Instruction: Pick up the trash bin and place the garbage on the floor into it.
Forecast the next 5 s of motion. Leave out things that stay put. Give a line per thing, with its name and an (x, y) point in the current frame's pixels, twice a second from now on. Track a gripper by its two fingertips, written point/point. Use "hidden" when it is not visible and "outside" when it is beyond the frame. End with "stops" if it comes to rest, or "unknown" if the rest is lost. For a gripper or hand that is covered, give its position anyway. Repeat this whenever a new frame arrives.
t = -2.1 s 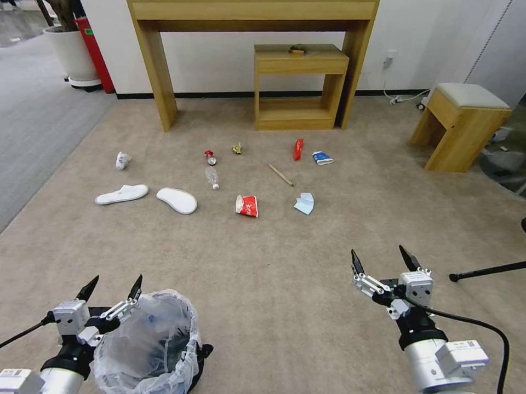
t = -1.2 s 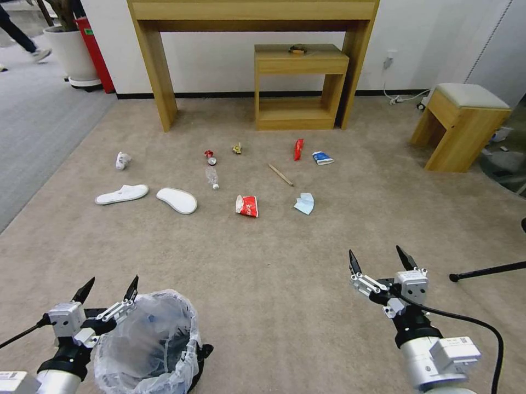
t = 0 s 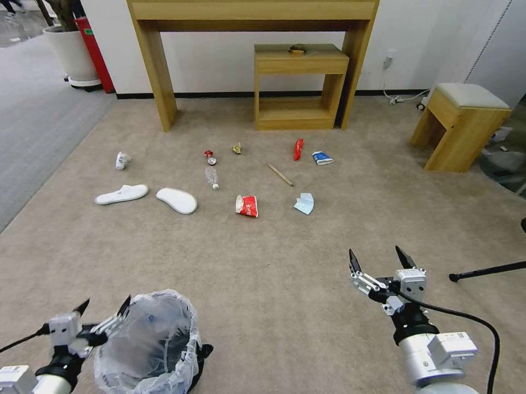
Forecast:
trash bin with plastic liner: (150, 346) (150, 346) (150, 346) (149, 347) (147, 345) (153, 332) (158, 321) (161, 316) (162, 317) (162, 318) (153, 317)
white slipper with plain sole showing: (178, 200) (178, 200) (178, 200) (178, 200) (178, 200) (178, 200) (178, 200) (183, 204) (210, 222) (258, 246) (278, 267)
white slipper with toe cover: (122, 195) (122, 195) (122, 195) (122, 195) (122, 195) (122, 195) (123, 195) (128, 198) (150, 214) (191, 237) (206, 257)
crumpled white plastic bag: (122, 161) (122, 161) (122, 161) (122, 161) (122, 161) (122, 161) (123, 161) (127, 164) (146, 175) (180, 191) (193, 206)
clear plastic bottle: (212, 178) (212, 178) (212, 178) (212, 178) (212, 178) (212, 178) (212, 178) (218, 181) (244, 195) (291, 216) (312, 233)
robot's left gripper: (88, 307)/(130, 303) (80, 347)/(123, 341) (90, 339)/(131, 334) (93, 343)/(128, 339) (109, 343)/(121, 342) (122, 332)/(122, 332) (122, 302)/(122, 302) stops
robot's right gripper: (397, 249)/(351, 252) (398, 257)/(353, 258) (403, 261)/(357, 261) (406, 263)/(360, 261) (409, 262)/(363, 260) (413, 259)/(366, 256) (422, 248)/(373, 246) (422, 247)/(373, 244) (422, 249)/(373, 246) (420, 250)/(372, 247) (417, 251)/(369, 249)

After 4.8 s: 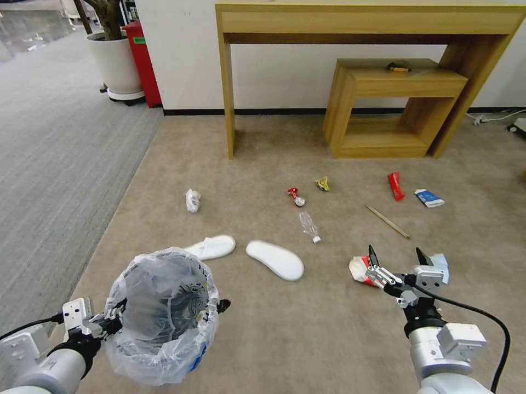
trash bin with plastic liner: (162, 318) (141, 317) (123, 317) (108, 318) (123, 328) (128, 332) (132, 331) (136, 330) (133, 328) (127, 325) (123, 323)
white slipper with plain sole showing: (276, 259) (281, 279) (284, 291) (284, 291) (284, 291) (284, 291) (281, 290) (277, 289) (217, 278) (144, 264) (90, 264)
white slipper with toe cover: (205, 250) (206, 268) (206, 279) stops
crumpled white plastic bag: (193, 200) (193, 214) (192, 222) (192, 222) (192, 222) (192, 222) (192, 222) (192, 222) hidden hidden hidden
clear plastic bottle: (309, 227) (316, 242) (320, 251) stops
robot's left gripper: (125, 302)/(126, 302) (112, 305)/(112, 305) (82, 295)/(82, 295) (71, 307)/(71, 307) (89, 314)/(89, 314) (96, 317)/(96, 316) (105, 312)/(105, 312) (104, 313)/(105, 313) (98, 310)/(98, 310) (88, 306)/(88, 306) (92, 305)/(92, 305)
robot's right gripper: (418, 250)/(371, 248) (403, 260)/(359, 260) (376, 271)/(347, 277) (336, 265)/(317, 276) (300, 271)/(285, 284) (295, 277)/(280, 289) (289, 281)/(281, 288) (279, 284)/(279, 285) (266, 236)/(266, 236) (167, 198)/(167, 198) (92, 253)/(92, 253)

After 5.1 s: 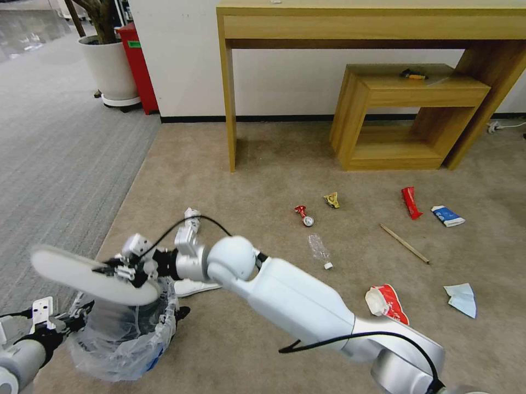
white slipper with plain sole showing: (95, 276) (150, 312) (150, 315) (150, 317) (152, 318) (153, 318) (152, 316) (151, 314) (153, 313) stops
white slipper with toe cover: (206, 279) (206, 279) (206, 279) (208, 281) (217, 289) (232, 299) (239, 302) (246, 305) stops
crumpled white plastic bag: (192, 222) (192, 222) (192, 222) (193, 223) (200, 229) (212, 235) (218, 237) (224, 239) stops
clear plastic bottle: (320, 251) (320, 251) (320, 251) (322, 253) (333, 260) (350, 267) (357, 270) (365, 273) stops
robot's right gripper: (99, 267)/(96, 271) (122, 241)/(103, 265) (241, 213)/(217, 234) (287, 227)/(263, 245) (281, 232)/(256, 250) (276, 238)/(252, 255) (277, 262)/(260, 283) (256, 279)/(247, 304) (256, 287)/(250, 308) (255, 287)/(249, 307) (252, 295)/(249, 304)

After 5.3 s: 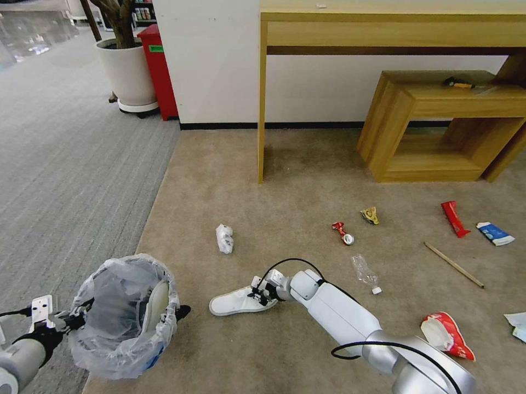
trash bin with plastic liner: (124, 317) (122, 317) (136, 314) (142, 309) (147, 305) (152, 300) (146, 304) (144, 308) (145, 311) (145, 309) (136, 309)
white slipper with plain sole showing: (156, 309) (155, 310) (166, 309) (169, 304) (172, 299) (175, 295) (173, 299) (174, 303) (175, 305) (175, 305) (165, 304)
white slipper with toe cover: (243, 301) (244, 264) (222, 190) (192, 222) (161, 255) (131, 288) (135, 302) (138, 308) (139, 309) (139, 308) (131, 305)
crumpled white plastic bag: (224, 239) (224, 239) (224, 239) (224, 239) (224, 239) (224, 239) (224, 239) (224, 240) (224, 243) (220, 271) (226, 297)
clear plastic bottle: (365, 273) (365, 273) hidden hidden hidden (365, 273) (365, 273) hidden hidden hidden (400, 346)
robot's left gripper: (93, 302)/(93, 302) (92, 301)/(92, 301) (105, 298)/(105, 298) (126, 290)/(127, 290) (128, 283)/(129, 283) (126, 282)/(127, 282) (118, 284)/(118, 284) (115, 290)/(116, 290) (117, 290)/(117, 290) (117, 289)/(117, 289) (105, 289)/(105, 289)
robot's right gripper: (250, 295)/(250, 296) (248, 264)/(248, 264) (235, 192)/(235, 192) (142, 237)/(142, 237) (129, 266)/(125, 270) (153, 263)/(135, 283) (170, 232)/(140, 258) (290, 223)/(263, 236) (310, 230)/(283, 241) (306, 232)/(278, 244) (287, 254)/(261, 266)

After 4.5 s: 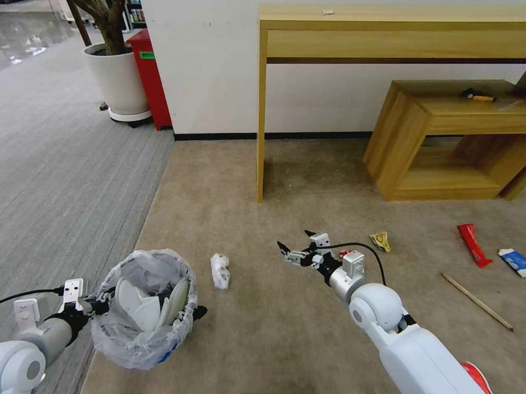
trash bin with plastic liner: (145, 309) (136, 309) (125, 306) (122, 303) (125, 302) (127, 300) (130, 301) (146, 303) stops
white slipper with plain sole showing: (175, 305) (165, 304) (156, 300) (155, 298) (157, 296) (159, 295) (162, 296) (177, 297) stops
white slipper with toe cover: (139, 308) (131, 305) (121, 302) (118, 300) (121, 298) (122, 296) (127, 297) (143, 298) stops
crumpled white plastic bag: (220, 271) (226, 297) (226, 297) (226, 297) (227, 296) (228, 293) (226, 239) (159, 243) (143, 267) (148, 291) (149, 307)
robot's left gripper: (117, 289)/(117, 289) (105, 289)/(105, 289) (86, 288)/(86, 288) (93, 287)/(93, 287) (96, 283)/(96, 283) (98, 282)/(98, 282) (100, 284)/(100, 284) (118, 284)/(118, 284) (124, 281)/(124, 281) stops
robot's right gripper: (306, 232)/(278, 244) (287, 254)/(261, 266) (259, 275)/(235, 289) (245, 284)/(221, 296) (231, 290)/(214, 300) (227, 291)/(224, 293) (226, 242)/(226, 243) (156, 225)/(156, 225) (143, 278)/(137, 287) (161, 272)/(140, 301) (177, 244)/(148, 277)

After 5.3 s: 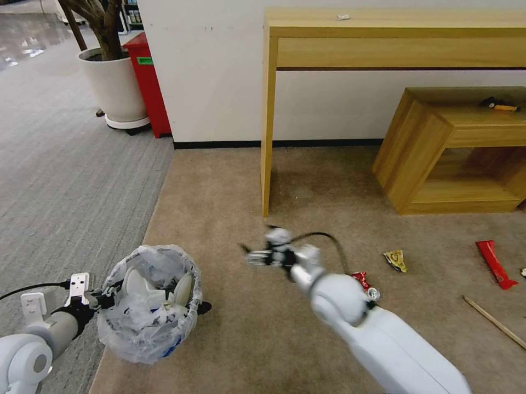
trash bin with plastic liner: (150, 305) (151, 307) (152, 310) (153, 312) (154, 313) (155, 314) (154, 313) (155, 312) (161, 310) (168, 306) (168, 305)
white slipper with plain sole showing: (181, 298) (182, 300) (183, 301) (184, 303) (185, 304) (186, 305) (185, 304) (186, 303) (191, 300) (197, 296) (196, 296)
white slipper with toe cover: (145, 298) (146, 300) (147, 301) (148, 303) (149, 303) (150, 304) (149, 303) (150, 303) (156, 301) (162, 297) (162, 296)
crumpled white plastic bag: (146, 309) (147, 310) (147, 311) (147, 312) (148, 312) (149, 313) (148, 312) (150, 312) (155, 310) (161, 308) (160, 307)
clear plastic bottle: hidden hidden hidden (314, 300) (312, 299) (310, 298) (312, 287) (291, 237) (222, 218) (160, 258) (168, 268)
robot's left gripper: (122, 283)/(122, 283) (125, 286)/(126, 286) (125, 288)/(126, 288) (125, 290)/(125, 290) (128, 291)/(128, 291) (128, 291)/(128, 291) (128, 290)/(128, 290) (128, 289)/(128, 289) (135, 286)/(135, 286) (140, 283)/(140, 283) (140, 283)/(140, 283)
robot's right gripper: (235, 221)/(206, 243) (340, 241)/(310, 253) (354, 270)/(325, 280) (349, 299)/(325, 312) (333, 286)/(311, 299) (323, 293)/(305, 304) (315, 295)/(308, 299) (313, 240)/(308, 242) (209, 212)/(205, 217) (161, 268)/(158, 275) (178, 261)/(163, 286)

